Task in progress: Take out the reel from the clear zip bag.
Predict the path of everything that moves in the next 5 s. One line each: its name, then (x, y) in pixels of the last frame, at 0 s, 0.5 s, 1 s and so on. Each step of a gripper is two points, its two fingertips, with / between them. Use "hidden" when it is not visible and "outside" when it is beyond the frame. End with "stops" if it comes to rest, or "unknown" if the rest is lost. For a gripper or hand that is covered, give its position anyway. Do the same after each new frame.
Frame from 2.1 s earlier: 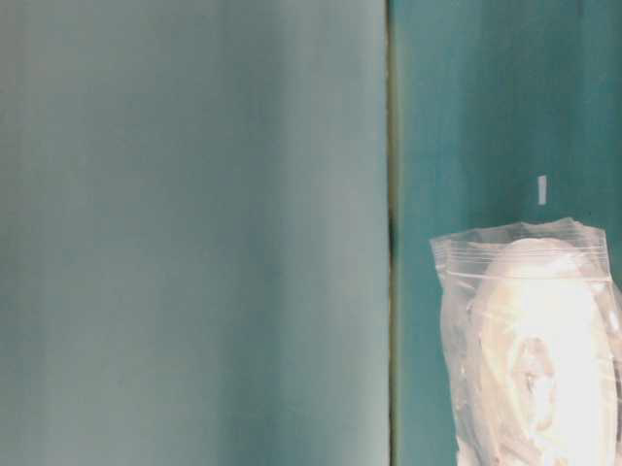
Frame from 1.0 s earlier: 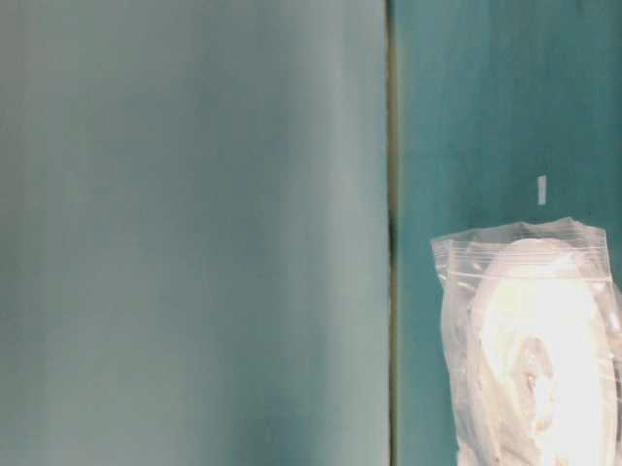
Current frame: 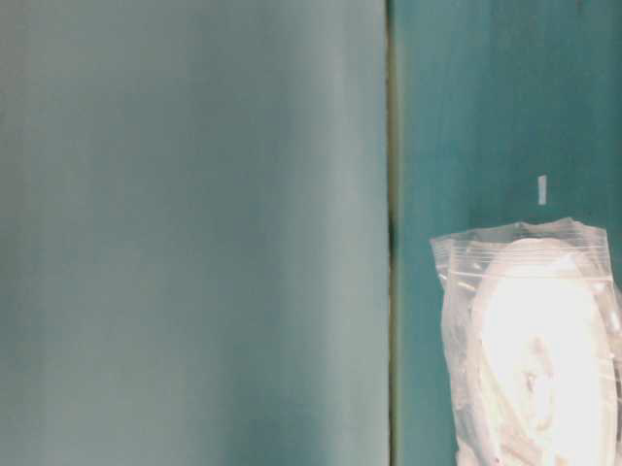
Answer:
black gripper: outside outside outside outside outside outside outside outside (424, 155)/(460, 114) (456, 213)/(487, 166) (474, 250)/(503, 203)

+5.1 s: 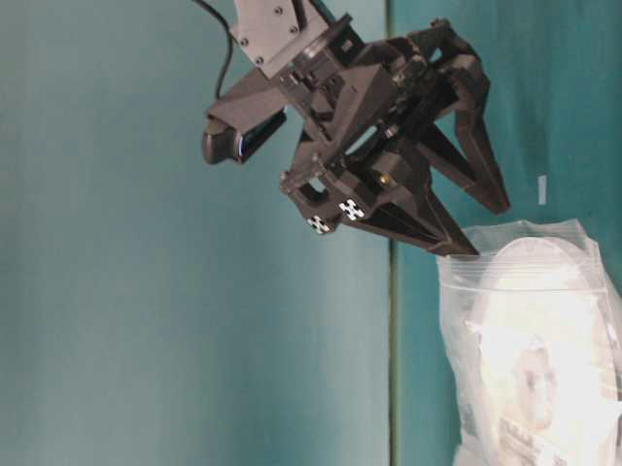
white component reel: (543, 381) (543, 381) (543, 383) (545, 390) (548, 393) (549, 390) (546, 361) (545, 308) (547, 225) (553, 125) (559, 47)
black gripper: (476, 256)/(505, 209) (491, 267)/(525, 224) (509, 286)/(535, 236) (511, 295)/(536, 249) (530, 274)/(543, 253) (536, 265)/(545, 250) (535, 237)/(544, 221) (535, 187)/(543, 169) (538, 105)/(545, 84) (543, 22)/(549, 2) outside

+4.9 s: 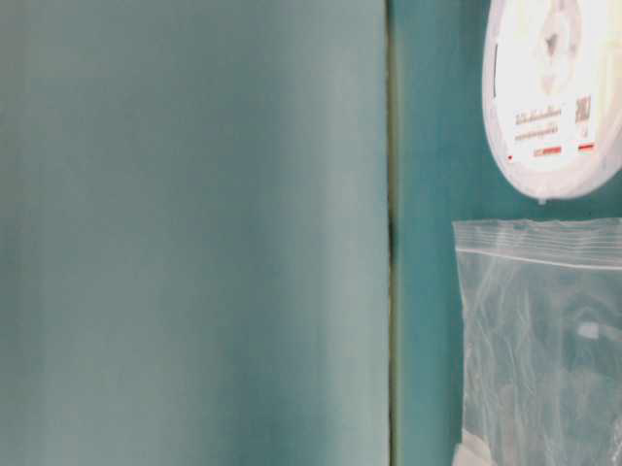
clear zip bag: (549, 377) (549, 378) (549, 380) (549, 381) (549, 380) (550, 371) (547, 365) (550, 352) (554, 338) stops

